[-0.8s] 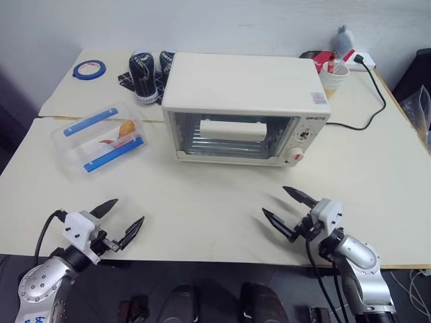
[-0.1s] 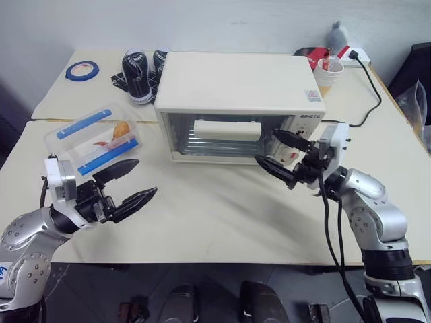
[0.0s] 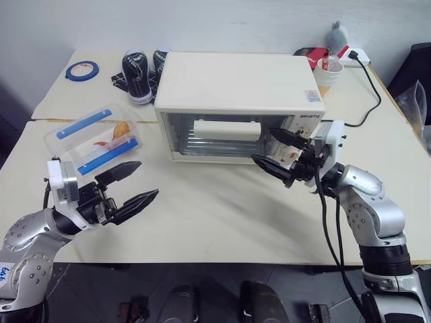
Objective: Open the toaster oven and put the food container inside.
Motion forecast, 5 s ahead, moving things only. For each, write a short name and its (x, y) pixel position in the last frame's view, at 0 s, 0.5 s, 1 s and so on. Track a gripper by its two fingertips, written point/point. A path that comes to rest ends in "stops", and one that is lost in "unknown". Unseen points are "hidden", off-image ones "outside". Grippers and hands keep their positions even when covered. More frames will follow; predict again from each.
glass oven door with white handle: (226, 137) (225, 161) (224, 168) (225, 183) (221, 189) (221, 189) (219, 189) stops
clear food container with blue clips: (93, 142) (92, 143) (91, 143) (96, 141) (92, 142) (93, 142) (90, 142) (84, 144) (79, 146) (111, 153) (167, 162)
left gripper: (141, 163)/(159, 190) (128, 165)/(145, 187) (158, 145)/(162, 152) (183, 166)/(184, 169) (139, 177)/(154, 185) (59, 190)/(69, 199) (32, 170)/(35, 176) (47, 152)/(50, 156) (44, 155)/(46, 159) (75, 157)/(77, 160) (129, 156)/(130, 160)
right gripper: (269, 131)/(251, 155) (258, 171)/(242, 205) (255, 180)/(240, 217) (290, 206)/(273, 238) (283, 182)/(265, 215) (258, 167)/(244, 205) (245, 164)/(232, 206) (250, 162)/(234, 203) (266, 163)/(246, 201) (279, 167)/(257, 203) (290, 173)/(266, 208)

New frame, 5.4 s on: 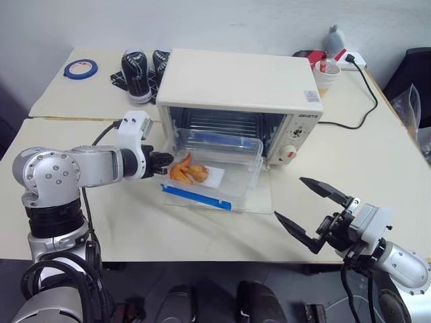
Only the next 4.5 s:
glass oven door with white handle: (219, 187) (219, 187) (219, 186) (218, 185) (217, 184) (215, 184) (215, 184) (216, 174) (219, 131) (218, 131)
clear food container with blue clips: (213, 169) (211, 173) (210, 167) (217, 151) (220, 135) (219, 126) stops
left gripper: (172, 156)/(173, 159) (153, 169)/(156, 174) (147, 177)/(151, 183) (176, 173)/(178, 177) (196, 159)/(198, 161) (183, 150)/(186, 156) (146, 169)/(154, 187) (127, 178)/(140, 204) (128, 174)/(144, 199) (130, 194)/(146, 221)
right gripper: (300, 178)/(274, 211) (290, 194)/(273, 221) (275, 199)/(267, 218) (258, 180)/(254, 189) (245, 157)/(244, 160) (259, 157)/(258, 160) (276, 190)/(275, 193) (258, 189)/(258, 192) (268, 140)/(265, 148) (288, 194)/(280, 227)

